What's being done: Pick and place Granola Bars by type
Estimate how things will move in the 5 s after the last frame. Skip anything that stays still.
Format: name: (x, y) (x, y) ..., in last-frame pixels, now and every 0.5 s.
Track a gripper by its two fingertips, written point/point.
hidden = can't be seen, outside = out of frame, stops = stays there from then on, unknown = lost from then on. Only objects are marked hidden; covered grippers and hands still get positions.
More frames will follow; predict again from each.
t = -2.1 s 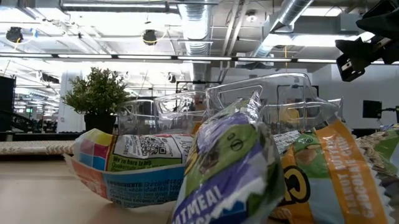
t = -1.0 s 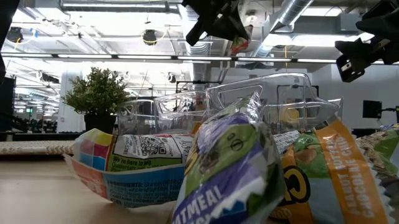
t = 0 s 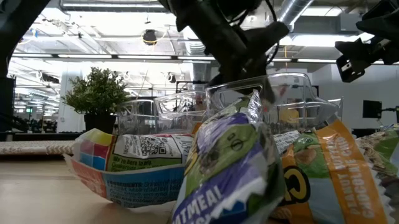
red granola bar: (264, 95) (267, 103) hidden hidden hidden hidden hidden hidden hidden hidden hidden
robot's left gripper: (268, 102)/(271, 100) (255, 109)/(258, 108) (251, 110)/(258, 108) (265, 87)/(273, 83) (307, 23)/(316, 11) outside outside outside outside (152, 7)/outside (190, 59)/(225, 25)

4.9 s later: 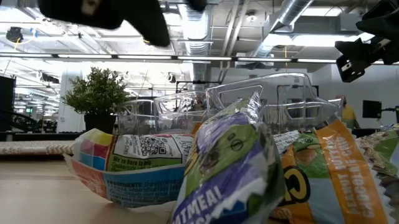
purple oatmeal raisin granola bar: (228, 165) (228, 165) (228, 165) (228, 165) (228, 165) (234, 166) (225, 168) (239, 163) (246, 148) (250, 131) (264, 105)
red and blue granola bar: (175, 166) (175, 166) (175, 166) (175, 166) (175, 166) (177, 168) (179, 166) (184, 161) (190, 158) (196, 155) (195, 159)
orange peanut butter granola bar: (305, 176) (305, 176) (305, 176) (305, 176) (305, 176) (313, 177) (308, 176) (313, 176) stops
robot's left gripper: (171, 49)/(199, 17) (221, 99)/(259, 75) (211, 116)/(270, 84) (204, 122)/(271, 89) (206, 121)/(268, 90) (214, 145)/(290, 111) (215, 151)/(277, 128) (232, 145)/(256, 136) (239, 127)/(256, 119) (245, 120)/(260, 112) (262, 80)/(275, 70)

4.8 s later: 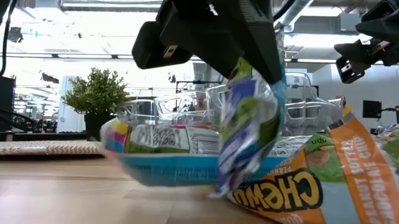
purple oatmeal raisin granola bar: (252, 121) (281, 81) (241, 22) (218, 12) (213, 33) (198, 55) (175, 70) (167, 88) (166, 118) (175, 133) (178, 137)
red and blue granola bar: (199, 154) (187, 166) stops
robot's left gripper: (257, 91)/(271, 82) (274, 51)/(287, 41) (240, 7)/outside outside (220, 16)/(224, 13) (196, 53)/(199, 53) (171, 65)/(173, 66) (170, 79)/(172, 80) (165, 106)/(167, 108) (164, 107)/(167, 110) (166, 104)/(170, 108)

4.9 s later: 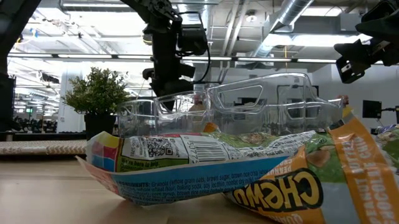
robot's left gripper: (165, 107)/(169, 110) (172, 82)/(178, 84) (192, 40)/(196, 35) outside outside outside outside (65, 47)/outside (148, 88)/(149, 67) (172, 79)/(176, 50) (185, 70)/(195, 40)

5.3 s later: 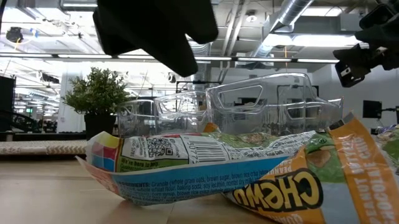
red and blue granola bar: (187, 166) (187, 166) (187, 166) (187, 166) (187, 166) (187, 166) (190, 164) (190, 163) (223, 113) (256, 62) hidden
orange peanut butter granola bar: (317, 177) (317, 177) (317, 177) (317, 177) (317, 177) (317, 177) (310, 176) (304, 176) (310, 177) (318, 178) (318, 178)
robot's left gripper: (193, 71)/(206, 42) (171, 84)/(185, 57) (173, 84)/(189, 56) (178, 88)/(195, 64) (165, 111)/(182, 87) (162, 159)/(187, 152) (159, 179)/(175, 192) (159, 183)/(163, 190) (191, 163)/(197, 162) (235, 28)/(244, 15) outside

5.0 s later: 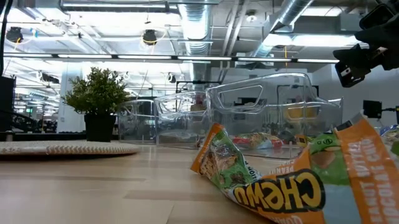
red and blue granola bar: hidden hidden hidden hidden (262, 31) (261, 54) (260, 77) (261, 104) (263, 131) (264, 142) (266, 143)
robot's left gripper: outside outside outside (250, 3)/outside (252, 37)/(256, 35) (251, 47)/(256, 45) (257, 90)/(263, 88) (249, 110)/(254, 109) (248, 111)/(256, 109) (249, 110)/(261, 106) (259, 74)/(269, 68)

